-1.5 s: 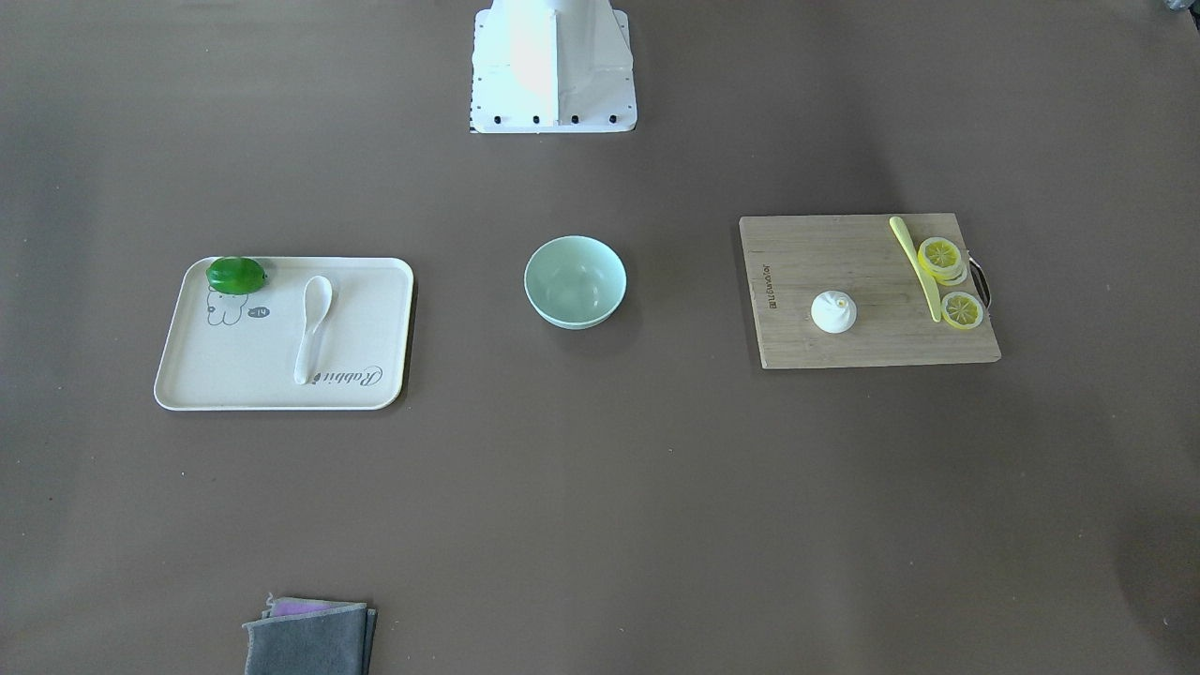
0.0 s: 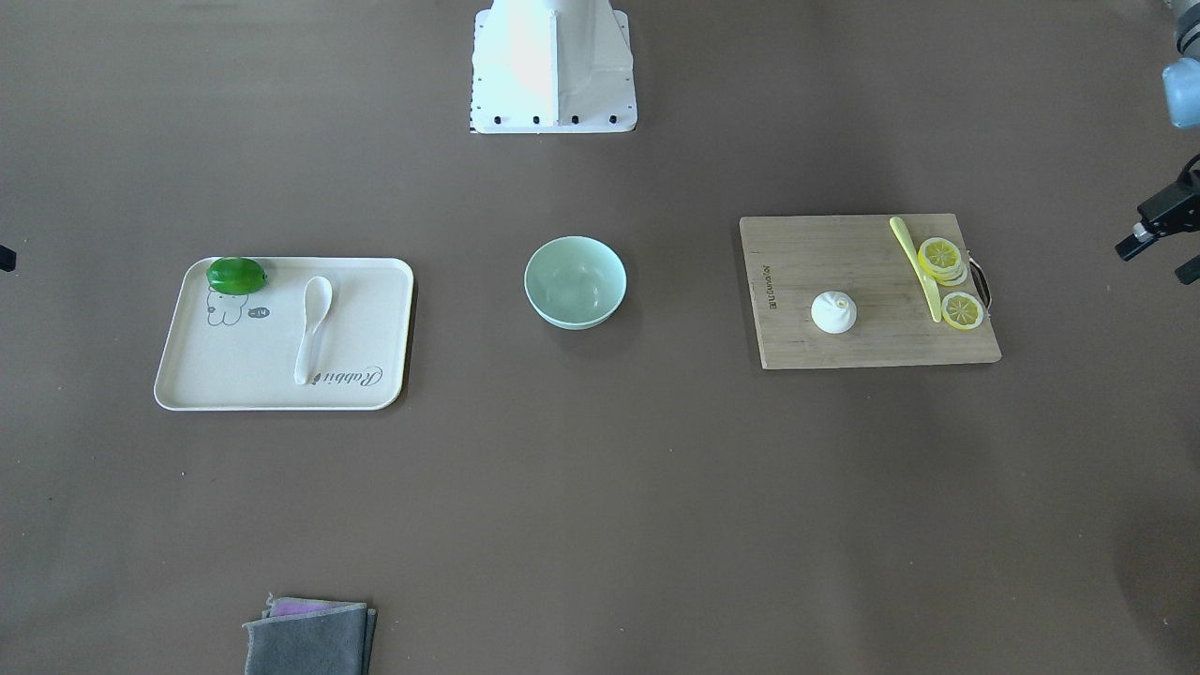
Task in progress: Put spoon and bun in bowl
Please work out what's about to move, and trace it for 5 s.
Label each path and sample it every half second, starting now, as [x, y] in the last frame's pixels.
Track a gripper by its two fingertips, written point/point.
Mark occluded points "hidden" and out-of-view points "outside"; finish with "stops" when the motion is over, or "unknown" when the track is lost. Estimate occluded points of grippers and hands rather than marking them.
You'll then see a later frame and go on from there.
white ceramic spoon: [313, 324] [313, 324] [313, 324] [313, 324] [313, 324] [371, 319] [437, 314] [497, 308] [556, 302] [572, 300] [572, 300]
robot's left gripper: [1178, 277]/[1122, 255] [1054, 296]/[1001, 282] [990, 318]/[935, 309] [970, 320]/[915, 313] [968, 319]/[913, 311] [966, 318]/[911, 310] [966, 316]/[911, 308] [965, 317]/[910, 309] [949, 315]/[894, 307] [890, 308]/[836, 303] [867, 306]/[820, 303]
robot's right gripper: [14, 265]/outside [213, 311]/[140, 328] [319, 326]/[252, 336] [335, 347]/[278, 355] [321, 351]/[306, 352] [335, 343]/[324, 344] [455, 346]/[444, 343] [541, 328]/[530, 324] [555, 324]/[522, 313] [520, 319]/[460, 302] [502, 324]/[442, 307]

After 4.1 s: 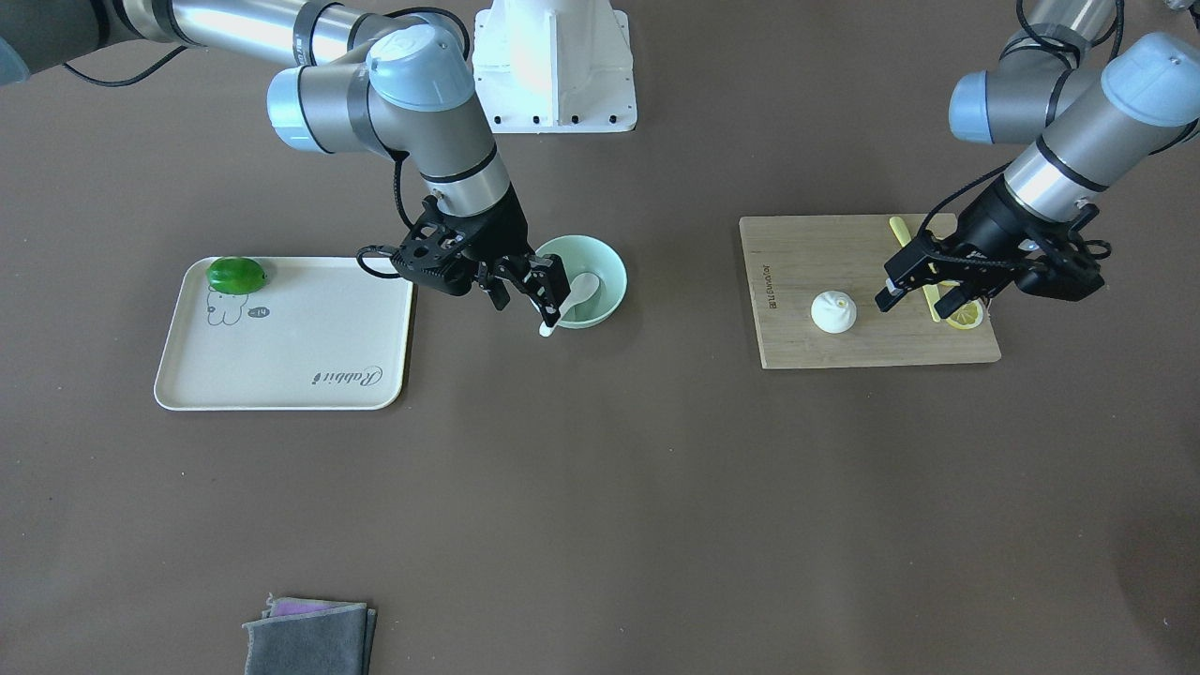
white steamed bun: [834, 311] [834, 311] [830, 312] [819, 313] [782, 307] [710, 293] [638, 279] [594, 270] stops
robot's left gripper: [937, 313]/[882, 306] [879, 306]/[827, 302] [862, 307]/[819, 303] [843, 308]/[821, 306] [796, 307]/[792, 306] [655, 276]/[651, 275] [625, 258]/[593, 252] [756, 273]/[698, 261] [1047, 302]/[981, 284] outside/[1169, 290] outside
robot's right gripper: [553, 321]/[507, 307] [512, 321]/[452, 304] [499, 325]/[439, 307] [489, 328]/[430, 311] [474, 336]/[414, 318] [384, 349]/[322, 333] [331, 351]/[267, 336] [220, 348]/[150, 339] [32, 319]/outside outside outside

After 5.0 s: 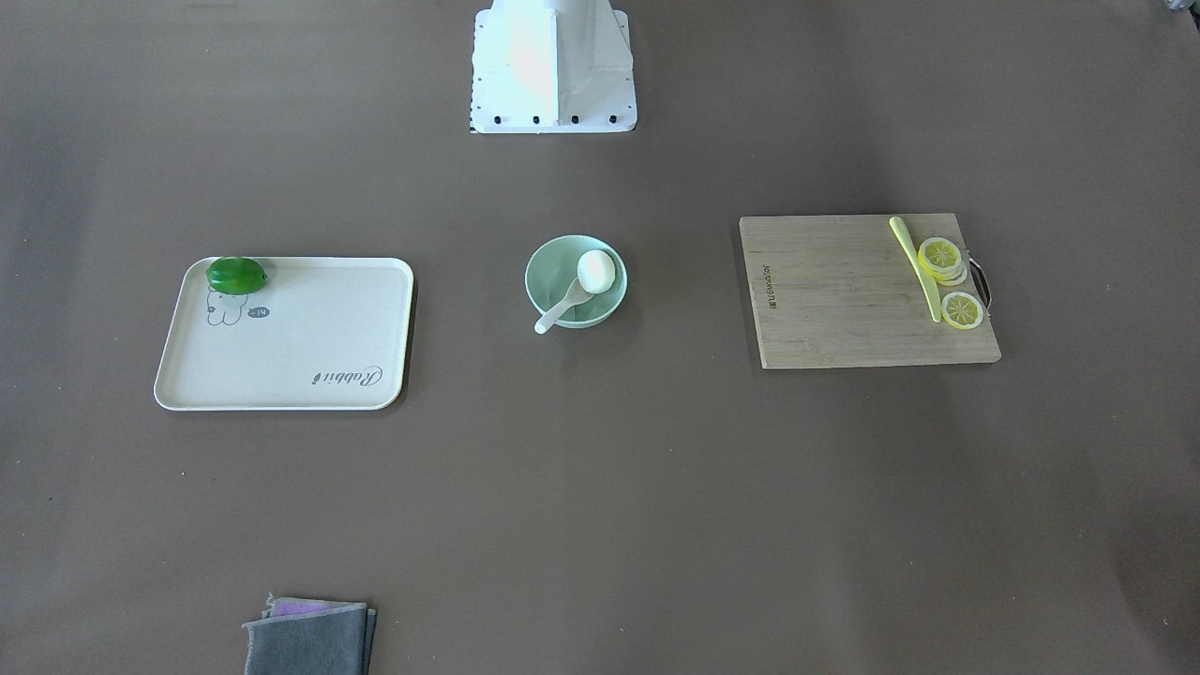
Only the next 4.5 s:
robot's left gripper: outside outside outside outside outside outside outside outside/[1191, 239] outside/[1194, 249] outside/[1198, 256]

